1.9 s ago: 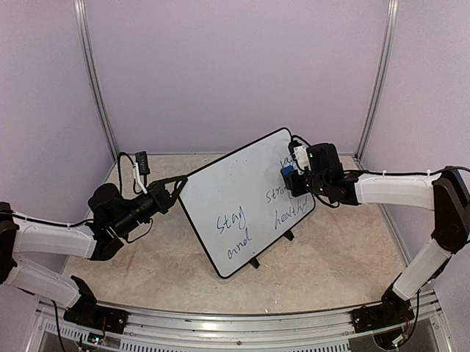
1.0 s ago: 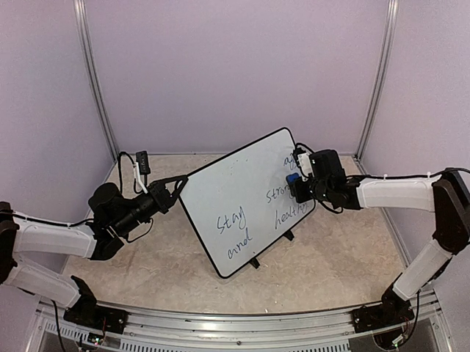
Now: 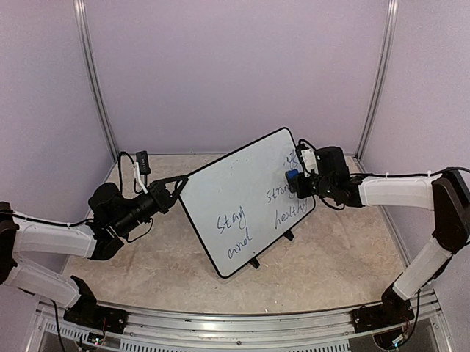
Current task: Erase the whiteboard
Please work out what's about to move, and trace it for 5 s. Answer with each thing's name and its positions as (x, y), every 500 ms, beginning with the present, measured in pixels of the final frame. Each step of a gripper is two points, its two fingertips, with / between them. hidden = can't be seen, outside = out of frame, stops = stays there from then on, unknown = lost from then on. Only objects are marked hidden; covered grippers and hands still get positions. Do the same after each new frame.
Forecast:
blue eraser: (293, 180) (294, 180) (293, 176) (296, 179) (295, 170) (295, 173) (296, 175) (293, 161) (301, 179) (295, 158) (298, 175)
robot's right gripper: (290, 182)/(296, 180) (286, 167)/(292, 166) (292, 178)/(298, 177) (289, 167)/(295, 166) (295, 178)/(301, 177) (290, 167)/(296, 166) (293, 177)/(299, 176) (290, 161)/(296, 160) (299, 182)/(305, 181) (292, 156)/(297, 155) (296, 178)/(302, 177)

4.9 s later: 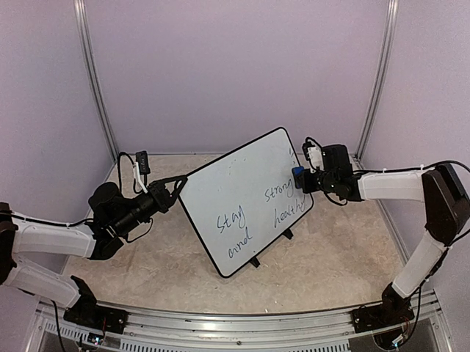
blue eraser: (299, 177) (292, 155) (293, 160) (298, 180) (289, 155) (293, 167) (296, 175) (289, 147) (293, 172) (296, 175) (298, 176)
robot's left gripper: (185, 177)/(185, 177) (184, 177)/(185, 177) (184, 177)/(185, 177) (185, 177)/(185, 177) (184, 176)/(185, 176) (184, 175)/(185, 175) (184, 175)/(185, 175) (187, 173)/(188, 173) (187, 173)/(188, 173) (191, 170)/(192, 170) (198, 164)/(199, 164)
robot's right gripper: (296, 178)/(301, 177) (290, 159)/(296, 158) (290, 162)/(296, 161) (297, 186)/(302, 185) (285, 150)/(291, 149) (287, 158)/(293, 158) (293, 176)/(298, 177) (286, 146)/(291, 146) (291, 172)/(296, 173) (293, 175)/(298, 176) (296, 177)/(301, 177)

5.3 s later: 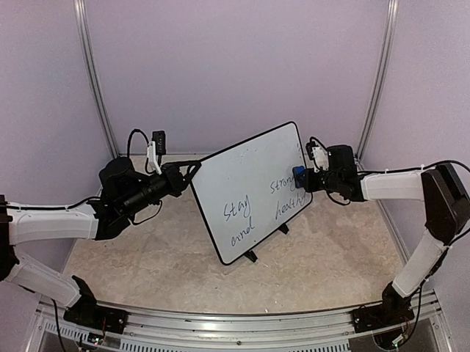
blue eraser: (300, 177) (299, 174) (298, 157) (304, 163) (304, 157) (300, 139) (300, 162) (297, 154) (295, 152) (296, 161) (283, 164)
robot's right gripper: (297, 178)/(302, 177) (297, 177)/(303, 175) (293, 149)/(300, 148) (302, 162)/(308, 162) (303, 178)/(309, 179) (296, 134)/(301, 135) (298, 163)/(303, 164) (294, 152)/(298, 154) (291, 141)/(295, 143) (296, 166)/(300, 168) (283, 157)/(287, 158)

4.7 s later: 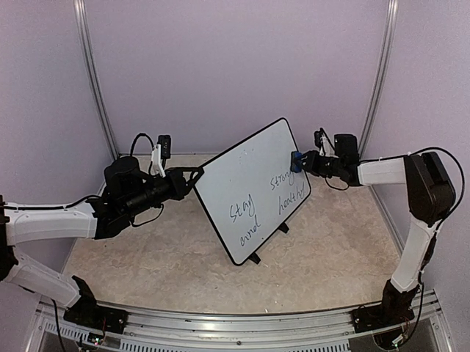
blue eraser: (296, 162) (271, 166) (256, 188) (241, 210) (236, 219) (247, 245) (245, 236) (244, 224) (252, 229) (252, 217) (259, 224)
robot's right gripper: (294, 161)/(298, 163) (268, 168)/(274, 167) (245, 201)/(251, 197) (232, 222)/(239, 218) (233, 223)/(240, 219) (245, 248)/(251, 244) (244, 237)/(251, 232) (241, 221)/(248, 216) (249, 231)/(256, 226) (251, 225)/(258, 221) (250, 215)/(257, 212)

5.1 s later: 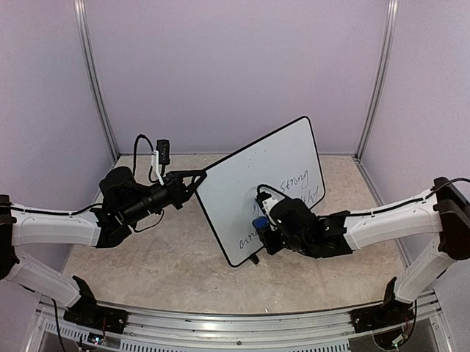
blue eraser: (262, 229) (263, 223) (259, 213) (264, 225) (258, 195) (272, 219) (282, 198) (287, 190) (287, 193) (286, 195) (287, 199)
robot's right gripper: (260, 231)/(267, 227) (258, 222)/(265, 218) (255, 213)/(262, 209) (262, 227)/(269, 224) (256, 197)/(263, 193) (270, 222)/(277, 219) (278, 198)/(285, 195) (283, 203)/(290, 200) (284, 201)/(290, 199) (282, 190)/(288, 189) (283, 206)/(289, 204)

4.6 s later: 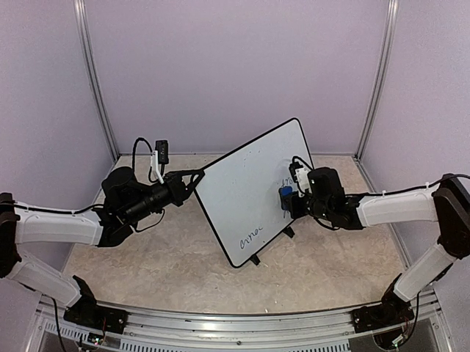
blue eraser: (286, 197) (287, 199) (288, 201) (289, 195) (290, 195) (290, 194) (291, 192) (292, 188) (293, 189) (295, 195) (294, 183)
robot's right gripper: (283, 200)/(289, 198) (282, 200)/(288, 198) (281, 192)/(287, 190) (286, 197)/(293, 195) (285, 190)/(291, 188) (288, 196)/(294, 194) (286, 187)/(293, 185) (290, 198)/(297, 196) (290, 186)/(296, 185) (293, 196)/(299, 195) (290, 182)/(296, 181)

